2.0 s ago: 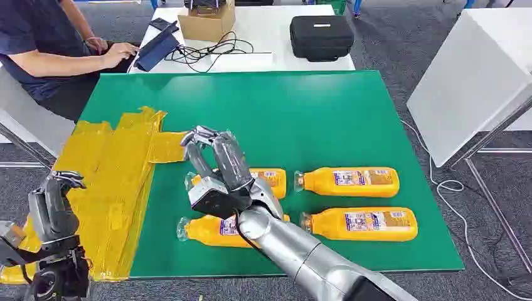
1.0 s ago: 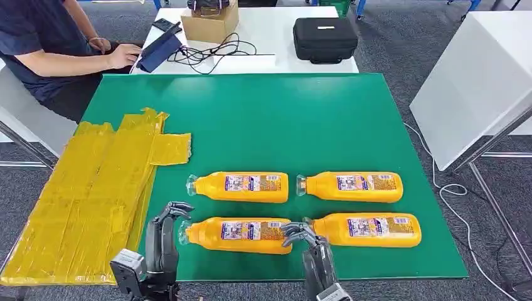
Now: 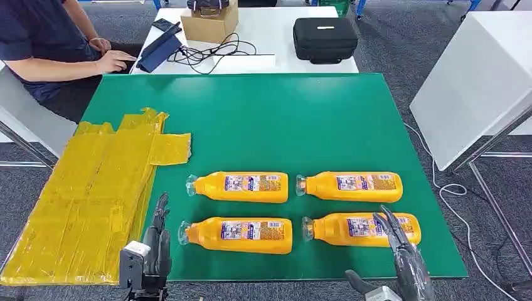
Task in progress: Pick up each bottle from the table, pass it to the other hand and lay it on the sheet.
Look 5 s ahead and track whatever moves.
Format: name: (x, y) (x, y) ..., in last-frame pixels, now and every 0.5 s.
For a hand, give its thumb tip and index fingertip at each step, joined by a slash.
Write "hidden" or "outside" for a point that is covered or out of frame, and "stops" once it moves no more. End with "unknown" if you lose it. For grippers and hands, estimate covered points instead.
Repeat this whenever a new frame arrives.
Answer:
orange juice bottle: (364, 229) (364, 229) (364, 229) (364, 227) (364, 226) (360, 219) (356, 212) (356, 205) (372, 199) (314, 169) (199, 142)
left robot hand: (166, 230)/(165, 194) (145, 240)/(143, 205) (136, 244)/(134, 209) (135, 243)/(134, 208) (133, 243)/(134, 207) (125, 243)/(126, 208) (117, 244)/(117, 209) (109, 244)/(109, 211) (101, 244)/(101, 214) (137, 222)/(131, 189) (188, 184)/(165, 152)
right robot hand: (348, 272)/(376, 215) (370, 268)/(382, 214) (382, 265)/(386, 215) (387, 262)/(389, 216) (392, 259)/(392, 218) (388, 256)/(390, 213) (384, 253)/(388, 209) (384, 250)/(390, 204) (399, 244)/(409, 195) (344, 211)/(354, 165) (240, 182)/(241, 137)
human hand on the left: (123, 54)/(137, 59) (109, 76)/(118, 82) (103, 84)/(110, 90) (103, 84)/(110, 90) (103, 83)/(110, 90) (104, 82)/(111, 88) (104, 81)/(111, 87) (105, 80)/(112, 85) (104, 79)/(112, 84) (105, 78)/(113, 83) (107, 75)/(116, 79)

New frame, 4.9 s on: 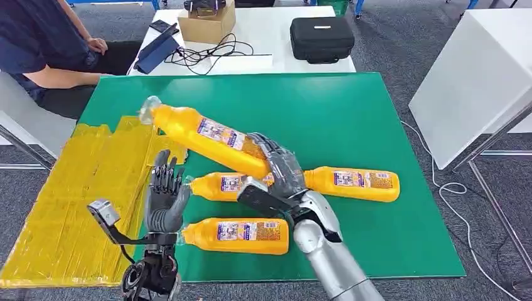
orange juice bottle: (208, 139) (164, 155) (148, 194) (147, 203) (149, 204) (134, 200) (109, 183) (89, 171) (97, 194) (105, 205) (109, 202)
left robot hand: (187, 185)/(165, 150) (192, 183)/(163, 156) (182, 202)/(159, 169) (178, 205)/(158, 174) (176, 204)/(159, 177) (160, 197)/(141, 174) (141, 183)/(113, 169) (116, 179)/(93, 150) (115, 200)/(107, 170) (120, 211)/(117, 182) (127, 213)/(117, 172)
right robot hand: (248, 179)/(249, 135) (211, 193)/(210, 146) (199, 231)/(194, 184) (197, 240)/(191, 194) (198, 242)/(191, 195) (200, 253)/(202, 196) (224, 237)/(222, 179) (254, 226)/(244, 168) (267, 242)/(248, 180) (270, 248)/(248, 186) (271, 247)/(250, 185)
human hand on the left: (108, 75)/(116, 78) (105, 76)/(114, 81) (104, 78)/(112, 83) (104, 78)/(112, 83) (104, 78)/(112, 83) (104, 78)/(112, 83) (111, 75)/(122, 74) (113, 73)/(126, 71) (105, 80)/(113, 85) (104, 84)/(110, 91) (108, 85)/(115, 91)
human hand on the right: (101, 52)/(107, 48) (101, 53)/(108, 49) (101, 52)/(107, 48) (101, 52)/(108, 48) (102, 52)/(109, 48) (102, 53)/(109, 49) (103, 53)/(110, 49) (102, 53)/(109, 48) (103, 53)/(109, 49) (105, 55)/(112, 51) (110, 57)/(117, 53)

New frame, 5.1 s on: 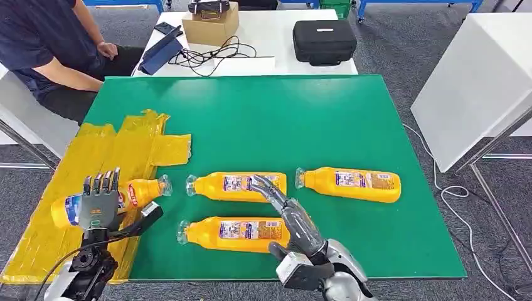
orange juice bottle: (110, 201) (116, 190) (114, 193) (115, 175) (121, 136) (127, 114) (138, 65) (138, 56) stops
orange juice bottle: (237, 234) (237, 234) (237, 234) (235, 234) (230, 234) (227, 227) (226, 227) (224, 219) (228, 184) (210, 170) (188, 164)
left robot hand: (128, 214)/(117, 169) (141, 210)/(122, 170) (106, 195)/(73, 166) (42, 186)/(5, 168) (29, 204)/(0, 177) (21, 212)/(0, 191) (18, 218)/(0, 198) (37, 206)/(19, 190) (107, 168)/(93, 158) (145, 172)/(128, 153) (174, 176)/(155, 150)
right robot hand: (271, 246)/(251, 185) (262, 239)/(248, 185) (252, 238)/(246, 185) (242, 250)/(243, 196) (237, 256)/(237, 209) (241, 249)/(233, 213) (239, 249)/(232, 212) (239, 241)/(234, 205) (247, 214)/(247, 174) (230, 201)/(230, 161) (209, 194)/(209, 155)
human hand on the left: (109, 86)/(116, 91) (104, 87)/(113, 93) (97, 129)/(95, 144) (105, 139)/(99, 155) (87, 103)/(96, 111) (113, 105)/(118, 117) (131, 79)/(147, 89) (133, 76)/(147, 82) (106, 75)/(115, 84) (104, 62)/(112, 72) (103, 55)/(110, 65)

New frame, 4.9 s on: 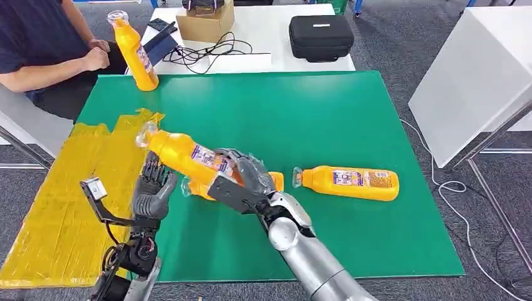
orange juice bottle: (195, 160) (156, 180) (145, 201) (145, 206) (126, 205) (79, 195) (78, 197) (103, 206) (111, 207) (117, 201) (123, 196)
left robot hand: (175, 175)/(156, 150) (171, 182)/(152, 154) (158, 193)/(141, 168) (155, 197)/(140, 178) (143, 193)/(119, 175) (107, 196)/(92, 162) (109, 202)/(100, 165) (132, 209)/(126, 175) (134, 209)/(130, 170) (128, 192)/(117, 158) (122, 175)/(105, 145)
right robot hand: (216, 190)/(215, 150) (183, 210)/(182, 172) (170, 231)/(170, 194) (170, 234)/(166, 198) (166, 221)/(171, 175) (236, 181)/(237, 138) (270, 170)/(268, 129) (279, 178)/(275, 137) (276, 182)/(271, 142) (261, 194)/(261, 152) (247, 206)/(251, 163)
human hand on the left: (103, 52)/(109, 63) (105, 71)/(115, 74) (101, 83)/(108, 89) (100, 81)/(108, 87) (99, 85)/(106, 91) (100, 82)/(108, 89) (99, 83)/(107, 89) (100, 84)/(107, 91) (102, 80)/(109, 87) (99, 65)/(106, 72) (97, 50)/(103, 56)

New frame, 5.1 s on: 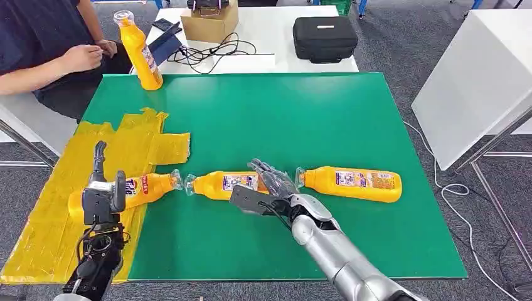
orange juice bottle: (125, 195) (129, 165) (134, 136) (144, 108) (122, 75) (126, 67) stops
orange juice bottle: (238, 186) (238, 186) (238, 185) (238, 185) (210, 149) (209, 137) (168, 155) (155, 170) (138, 194) (133, 198) (123, 198)
left robot hand: (121, 172)/(102, 142) (111, 168)/(92, 132) (100, 164)/(82, 122) (100, 160)/(83, 121) (88, 170)/(99, 150) (116, 190)/(102, 173) (152, 182)/(131, 165) (163, 181)/(139, 165) (155, 190)/(136, 164) (150, 193)/(139, 170) (142, 192)/(124, 173)
right robot hand: (244, 208)/(249, 165) (252, 205)/(255, 167) (259, 203)/(261, 170) (262, 202)/(263, 171) (241, 173)/(245, 139) (243, 168)/(246, 131) (207, 182)/(211, 149) (193, 193)/(199, 160) (179, 218)/(183, 181) (173, 223)/(177, 187) (169, 226)/(172, 183)
human hand on the left: (96, 47)/(102, 53) (94, 61)/(102, 68) (92, 74)/(102, 82) (119, 91)/(125, 104) (110, 89)/(126, 101) (130, 91)/(144, 100) (97, 82)/(105, 85) (91, 81)/(96, 84) stops

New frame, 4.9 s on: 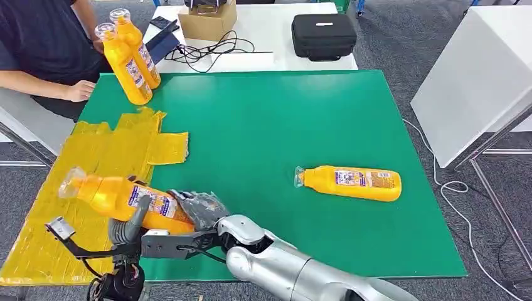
orange juice bottle: (129, 203) (100, 176) (110, 184) (137, 192) (141, 187) (145, 185) (138, 177) (106, 120) (91, 61) (105, 51) (105, 51)
left robot hand: (146, 196)/(133, 176) (125, 175)/(90, 158) (130, 195)/(125, 159) (155, 202)/(152, 171) (158, 185)/(157, 155) (145, 169)/(152, 142) (142, 159)/(155, 130) (145, 154)/(160, 123) (145, 155)/(161, 124) (141, 160)/(158, 129) (137, 162)/(156, 130)
right robot hand: (168, 233)/(170, 191) (173, 196)/(183, 151) (213, 147)/(220, 106) (222, 146)/(227, 106) (228, 147)/(231, 106) (255, 161)/(258, 119) (286, 170)/(296, 138) (310, 183)/(323, 157) (328, 195)/(337, 166) (343, 197)/(351, 166) (352, 194)/(362, 162)
human hand on the left: (88, 81)/(96, 86) (92, 78)/(98, 81) (90, 79)/(96, 82) (91, 79)/(98, 81) (81, 92)/(86, 103) (103, 141)/(89, 171) (109, 154)/(94, 186) (97, 118)/(97, 141) (95, 78)/(106, 98) (108, 70)/(117, 89) (107, 75)/(116, 88)

